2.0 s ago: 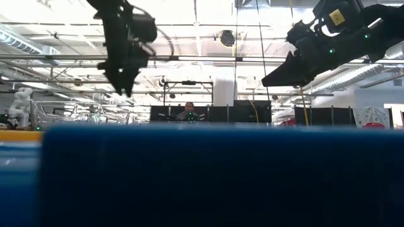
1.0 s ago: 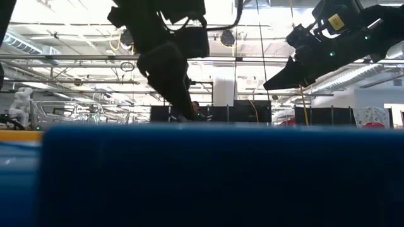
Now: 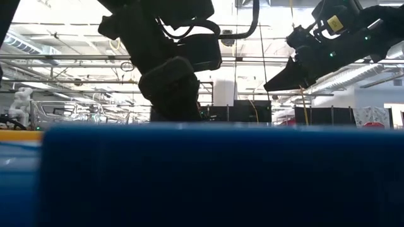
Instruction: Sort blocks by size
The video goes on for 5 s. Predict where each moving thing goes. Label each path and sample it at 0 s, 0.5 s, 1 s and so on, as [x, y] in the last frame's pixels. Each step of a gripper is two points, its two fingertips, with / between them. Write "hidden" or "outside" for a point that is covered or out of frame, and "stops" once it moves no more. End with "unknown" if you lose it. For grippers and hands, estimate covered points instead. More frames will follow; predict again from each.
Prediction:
small blue block: hidden hidden hidden hidden hidden hidden hidden [157, 88] [128, 97] [98, 112] hidden
robot's left gripper: [201, 144]/[202, 150] [191, 152]/[188, 159] [196, 150]/[194, 156] [198, 115]/[202, 114] [221, 123]/[212, 127] [221, 146]/[213, 151] [218, 142]/[217, 142] [177, 95]/[181, 96] [119, 87]/[124, 90] [86, 111]/[93, 114] [88, 110]/[99, 115]
robot's right gripper: [263, 88]/[265, 90] [263, 88]/[265, 90] [263, 88]/[265, 90] [264, 89]/[266, 91] [264, 90]/[266, 91] [264, 89]/[266, 91] [264, 89]/[266, 91] [264, 90]/[266, 91] [263, 88]/[265, 91] [261, 84]/[264, 87] [280, 96]/[280, 97]

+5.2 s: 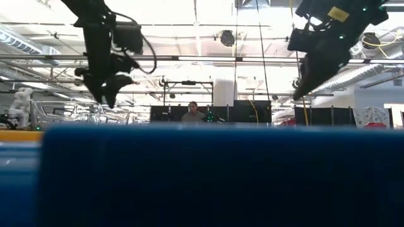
red block: [374, 131] [374, 131] [374, 131] [374, 131] [366, 129] [319, 115] [253, 80] [241, 73] [225, 68] [195, 76] [159, 86]
robot's left gripper: [101, 104]/[112, 109] [155, 83]/[164, 81] [201, 80]/[206, 75] [216, 96]/[222, 92] [218, 94]/[224, 89] [219, 92]/[225, 87] [228, 76]/[229, 73] [227, 78]/[230, 74] [230, 72]/[232, 70] [217, 80]/[221, 78] [152, 89]/[159, 89]
robot's right gripper: [301, 100]/[298, 102] [348, 111]/[346, 116] [371, 108]/[364, 114] [379, 135]/[370, 135] [368, 142]/[363, 141] [302, 109]/[300, 109] [254, 79]/[253, 79] [235, 68]/[235, 69] [231, 62]/[231, 63] [251, 82]/[257, 78] [271, 101]/[278, 95]

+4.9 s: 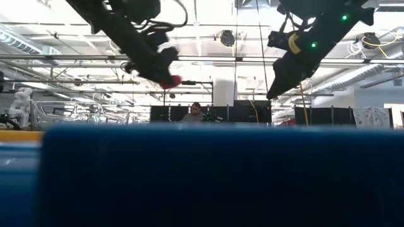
red block: [170, 82] [132, 96] hidden hidden hidden hidden hidden hidden hidden hidden hidden
robot's left gripper: [166, 86]/[172, 86] [119, 104]/[127, 106] [110, 109]/[119, 111] [110, 108]/[126, 112] [147, 90]/[158, 92] [173, 76]/[183, 72] [183, 88]/[191, 86] [198, 91]/[205, 89] [203, 91]/[210, 88] [204, 91]/[210, 88] [216, 68]/[219, 61]
robot's right gripper: [269, 99]/[276, 93] [276, 108]/[283, 101] [278, 110]/[284, 103] [309, 129]/[309, 122] [344, 132]/[326, 134] [335, 113]/[316, 120] [351, 123]/[331, 128] [377, 129]/[353, 131] [399, 163]/[366, 157] [370, 163]/[357, 160] [257, 86]/[255, 87]

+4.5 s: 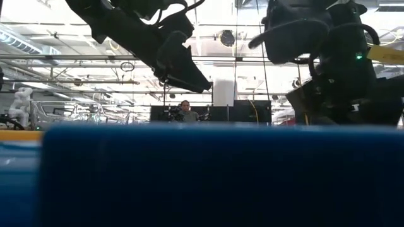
red block: hidden hidden [242, 57] [236, 56] [234, 57] [232, 59] [170, 75] [110, 90] hidden hidden hidden
robot's left gripper: [204, 91]/[210, 88] [216, 68]/[219, 61] [224, 45]/[225, 35] [230, 52]/[233, 45] [232, 49]/[235, 43] [230, 52]/[232, 48] [170, 67]/[175, 67] [110, 85]/[117, 87] [94, 98]/[103, 100] [101, 94]/[115, 98] [143, 62]/[146, 54]
robot's right gripper: [370, 163]/[357, 160] [257, 86]/[255, 87] [238, 67]/[237, 70] [227, 63]/[227, 65] [227, 63]/[227, 65] [231, 66]/[231, 70] [245, 102]/[249, 103] [242, 110]/[244, 116] [238, 95]/[235, 105] [244, 88]/[235, 102] [214, 96]/[207, 115]

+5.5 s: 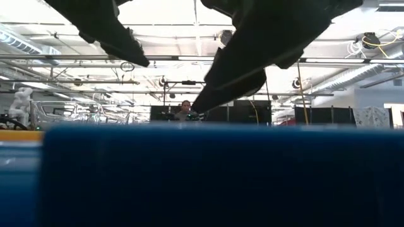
yellow block: hidden hidden hidden hidden hidden hidden hidden [174, 112] [171, 106] [136, 88] [107, 81]
robot's left gripper: [149, 66]/[142, 57] [152, 72]/[146, 65] [152, 72]/[147, 65] [151, 73]/[147, 67] [151, 73]/[147, 67] [153, 72]/[148, 64] [173, 102]/[161, 104] [180, 105]/[169, 108] [176, 114]/[169, 115] [135, 91]/[133, 93] [101, 79]/[105, 82]
robot's right gripper: [208, 87]/[197, 110] [215, 128]/[206, 138] [216, 139]/[219, 135] [208, 113]/[215, 120] [211, 137]/[222, 140] [215, 147]/[220, 146] [203, 132]/[206, 130] [175, 106]/[180, 107] [171, 102]/[178, 104] [183, 111]/[196, 114] [185, 112]/[196, 114]

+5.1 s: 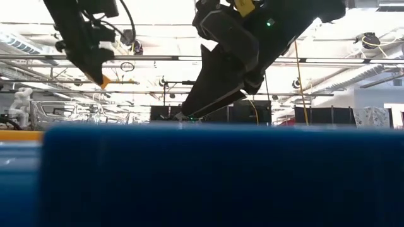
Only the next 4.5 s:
yellow block: [102, 81] [94, 92] [88, 101] hidden hidden hidden hidden hidden hidden hidden
robot's left gripper: [95, 81]/[100, 84] [85, 102]/[92, 105] [83, 102]/[91, 106] [107, 81]/[113, 77] [120, 41]/[119, 32] [114, 34]/[106, 21] [85, 43]/[66, 26] [94, 51]/[79, 38] [114, 53]/[106, 44] [143, 61]/[142, 55]
robot's right gripper: [185, 112]/[196, 114] [190, 117]/[199, 118] [196, 122]/[201, 125] [182, 81]/[180, 100] outside/[186, 42] outside/[204, 56] [146, 70]/[138, 94] [185, 143]/[183, 144] [217, 106]/[216, 107] [238, 79]/[251, 86]

